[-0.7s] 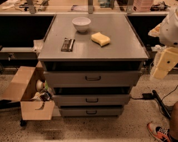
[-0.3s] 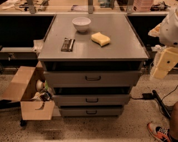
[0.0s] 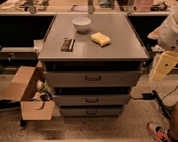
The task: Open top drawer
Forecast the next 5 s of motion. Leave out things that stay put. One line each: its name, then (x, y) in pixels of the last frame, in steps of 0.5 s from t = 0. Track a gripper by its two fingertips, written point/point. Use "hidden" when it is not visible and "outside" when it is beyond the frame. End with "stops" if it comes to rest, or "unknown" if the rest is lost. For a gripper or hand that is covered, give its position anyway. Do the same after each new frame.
gray drawer with black handle: (93, 74) (93, 74) (93, 74) (93, 74) (93, 74) (93, 74) (93, 74) (93, 74) (93, 75) (93, 76) (93, 78)
robot gripper with yellow fingers: (148, 37)/(153, 83) (136, 55)/(144, 97) (127, 68)/(136, 106) (121, 75)/(131, 111) (120, 75)/(130, 111) (116, 70)/(126, 105) (114, 68)/(123, 100) (113, 67)/(119, 96) (112, 68)/(116, 93) (111, 71)/(113, 89) (111, 76)/(113, 86)

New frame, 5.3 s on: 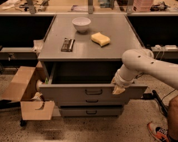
gray drawer with black handle: (93, 81) (93, 82) (93, 82) (93, 82) (93, 82) (93, 83) (94, 85) (94, 87) (94, 87) stops
robot gripper with yellow fingers: (111, 83)/(113, 93) (111, 84)/(114, 94) (111, 84)/(114, 95) (110, 78)/(118, 103) (110, 80)/(119, 106) (111, 86)/(118, 107) (113, 90)/(118, 105) (115, 93)/(118, 104) (115, 95)/(118, 105) (115, 96)/(118, 106) (115, 95)/(120, 110)

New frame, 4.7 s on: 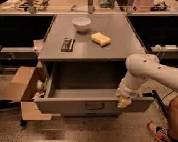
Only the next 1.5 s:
robot gripper with yellow fingers: (115, 96)/(118, 107) (116, 95)/(121, 111) (116, 94)/(124, 116) (116, 93)/(126, 119)

